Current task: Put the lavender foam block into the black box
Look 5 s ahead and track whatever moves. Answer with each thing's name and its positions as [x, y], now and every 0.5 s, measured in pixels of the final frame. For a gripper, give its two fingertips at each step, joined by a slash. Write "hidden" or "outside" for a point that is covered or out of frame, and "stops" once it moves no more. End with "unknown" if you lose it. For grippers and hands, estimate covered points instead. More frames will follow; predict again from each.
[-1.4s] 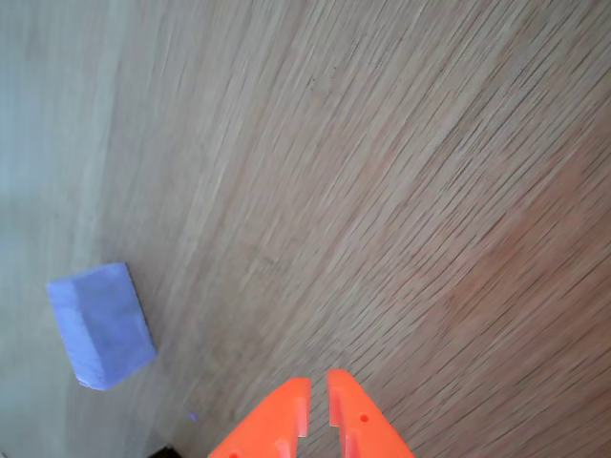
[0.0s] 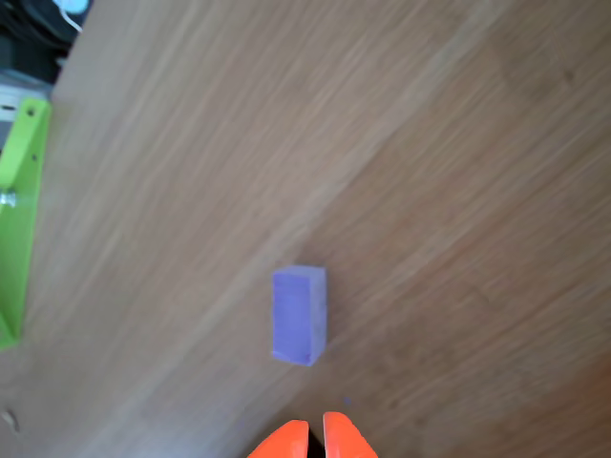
lavender foam block: [300, 315] [309, 264] [317, 214] [329, 209] [346, 270] [363, 312] [362, 314] [361, 315] [325, 322] [284, 320] [222, 281]
orange gripper: [304, 422]/[329, 413] [304, 409]/[330, 401] [305, 397]/[331, 388] [305, 400]/[331, 392] [305, 423]/[330, 414] [286, 425]/[330, 416] [193, 427]/[330, 415] [99, 429]/[330, 414] [100, 430]/[330, 415] [104, 430]/[330, 415] [123, 425]/[331, 415]

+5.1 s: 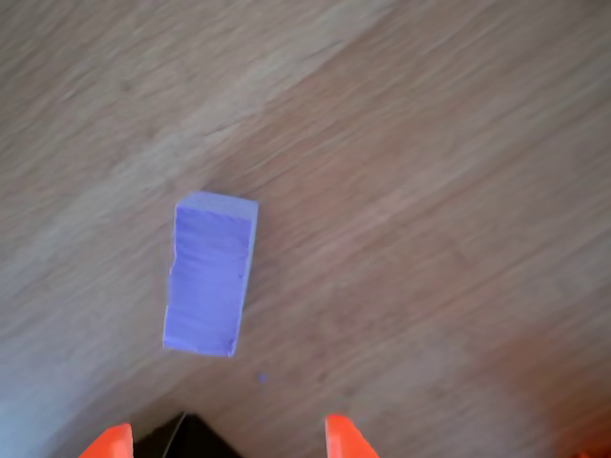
lavender foam block: [210, 273] [248, 320] [285, 367] [256, 369] [226, 370] [260, 369] [300, 366] [298, 362] [297, 358] hidden hidden
orange gripper: [127, 425]/[331, 415] [127, 426]/[332, 416] [128, 427]/[332, 418] [133, 427]/[333, 418] [138, 427]/[333, 419] [185, 404]/[345, 402] [230, 379]/[356, 384] [228, 373]/[358, 378] [227, 367]/[359, 373] [247, 373]/[351, 376] [273, 383]/[342, 381]

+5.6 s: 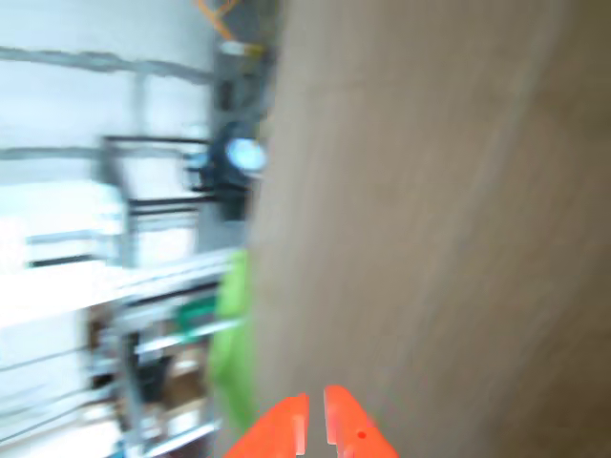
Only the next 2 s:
orange gripper: [304, 394]/[330, 386] [304, 379]/[331, 371] [304, 365]/[332, 356] stops

